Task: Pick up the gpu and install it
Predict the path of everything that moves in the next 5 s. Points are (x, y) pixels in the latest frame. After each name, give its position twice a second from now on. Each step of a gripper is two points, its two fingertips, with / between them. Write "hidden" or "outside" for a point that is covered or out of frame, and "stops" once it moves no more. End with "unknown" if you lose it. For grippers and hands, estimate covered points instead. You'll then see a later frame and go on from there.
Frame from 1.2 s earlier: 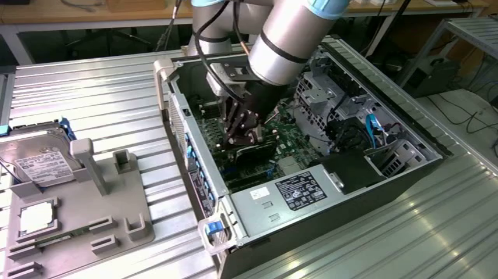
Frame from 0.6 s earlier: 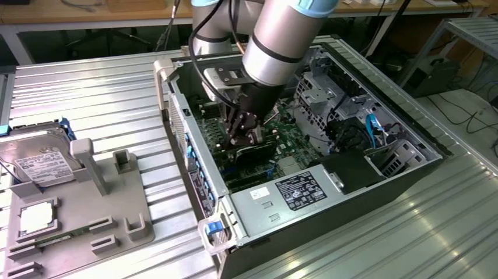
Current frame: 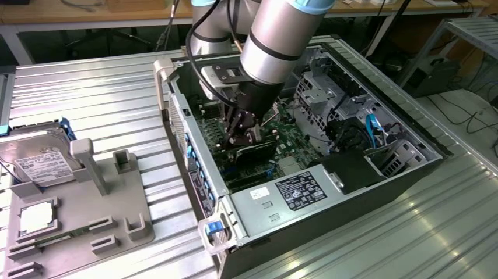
gripper: (229, 145)/(229, 145) (227, 146)/(227, 146) (224, 147)/(224, 147) (224, 148)/(224, 149) (222, 149)/(222, 149) (222, 149)/(223, 149) (224, 149)/(224, 149) (222, 150)/(222, 150) stops

